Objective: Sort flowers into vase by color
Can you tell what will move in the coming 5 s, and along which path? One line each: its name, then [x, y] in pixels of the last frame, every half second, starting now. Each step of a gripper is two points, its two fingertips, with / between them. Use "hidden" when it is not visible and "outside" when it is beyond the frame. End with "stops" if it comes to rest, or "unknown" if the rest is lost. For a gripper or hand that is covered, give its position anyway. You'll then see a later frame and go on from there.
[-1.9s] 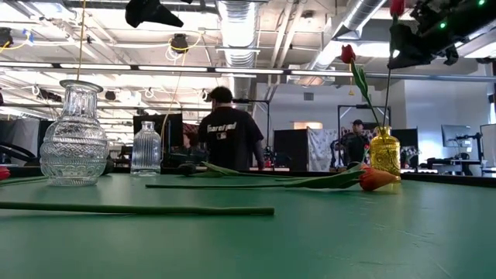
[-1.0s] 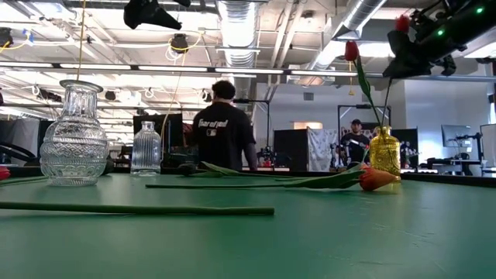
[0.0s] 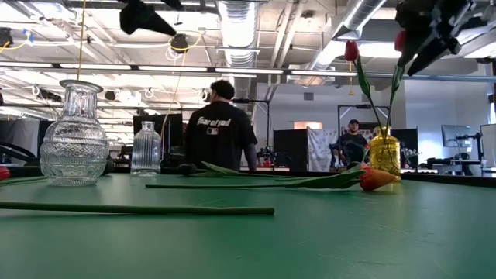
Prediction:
red tulip: [6, 174] [6, 174] [6, 174] [6, 174] [6, 174] [6, 174] hidden hidden [42, 5] [103, 8] [158, 8]
robot's left gripper: [175, 34]/[181, 10] outside [83, 40]/outside outside outside outside outside [45, 28]/[41, 26] outside outside outside
robot's right gripper: [398, 66]/[408, 76] [413, 36]/[417, 58] [426, 3]/[419, 38] [434, 19]/[423, 53] [428, 23]/[418, 55] [412, 33]/[406, 61] [407, 36]/[402, 63] [402, 32]/[396, 60] outside/[341, 3] outside outside

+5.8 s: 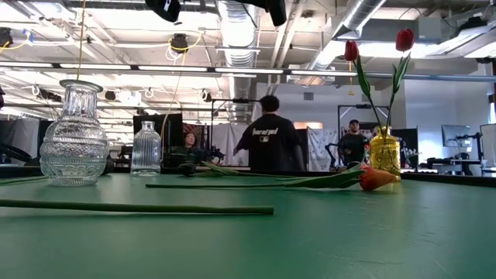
red tulip: [246, 9] [243, 10] hidden hidden hidden [369, 16] [367, 35] [366, 56] [366, 70] [367, 80] [367, 86]
robot's left gripper: outside outside outside [211, 5]/outside [202, 7]/outside [208, 11]/outside stops
robot's right gripper: outside outside outside outside outside [364, 9]/[365, 9] [365, 53]/[366, 53] [365, 77]/[365, 77] [367, 83]/[367, 84] [369, 100]/[369, 101] [368, 102]/[370, 104]

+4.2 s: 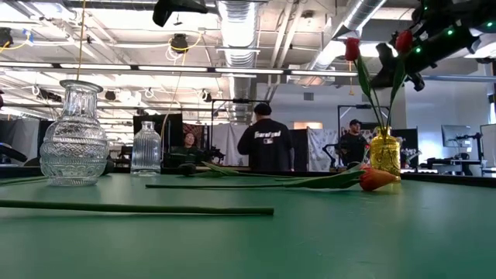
red tulip: [367, 76] [367, 82] [367, 87] [364, 91] [362, 94] [361, 95] [360, 96] [360, 96] [355, 95] [351, 94] [351, 94]
robot's right gripper: [367, 88]/[368, 88] [369, 101]/[369, 102] [368, 103]/[372, 105] [366, 101]/[374, 107] [367, 104]/[374, 108] [366, 89]/[373, 94] [366, 95]/[373, 99] [367, 101]/[373, 102] [360, 99]/[369, 101] [357, 96]/[372, 101] [357, 97]/[372, 101]

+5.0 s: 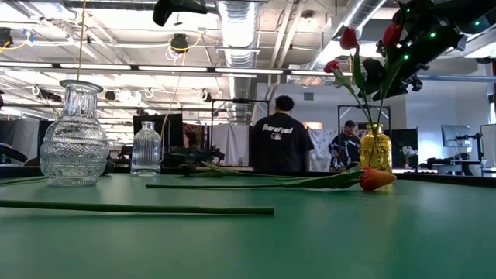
red tulip: [388, 76] [388, 76] [388, 76] [388, 76] [387, 77] [384, 76] [381, 78] [379, 78] [376, 79] [372, 75] [370, 74]
red tulip: [351, 94] [351, 94] [351, 94] [351, 94] [351, 94] [351, 94] [351, 94] [350, 94] [348, 95] [343, 94] [329, 86]
robot's right gripper: [357, 97]/[372, 101] [356, 97]/[373, 100] [358, 97]/[371, 100] [363, 98]/[366, 99] [366, 98]/[376, 99] [365, 96]/[379, 101] [363, 100]/[373, 104] [356, 104]/[375, 111] [362, 102]/[382, 110] [354, 97]/[372, 111] [356, 95]/[372, 110]

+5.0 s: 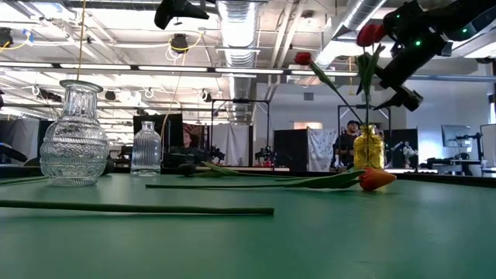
robot's right gripper: [356, 95]/[372, 110] [360, 98]/[380, 106] [366, 98]/[387, 98] [361, 92]/[381, 101] [350, 92]/[367, 107] [353, 95]/[370, 107] [361, 97]/[381, 105] [359, 95]/[378, 98] [354, 84]/[371, 96] [350, 85]/[368, 95] [351, 90]/[367, 90]

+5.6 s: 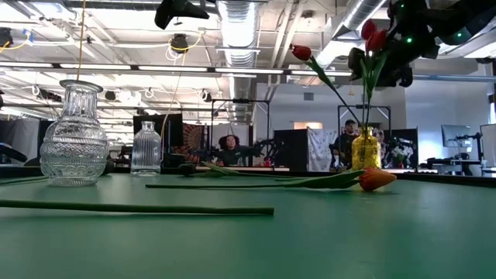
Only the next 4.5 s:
robot's right gripper: [349, 80]/[367, 87] [352, 86]/[368, 99] [351, 88]/[369, 96] [351, 90]/[369, 95] [353, 91]/[367, 94] [348, 85]/[361, 89] [355, 83]/[370, 94] [352, 82]/[368, 93] [348, 83]/[367, 91] [347, 82]/[368, 91]

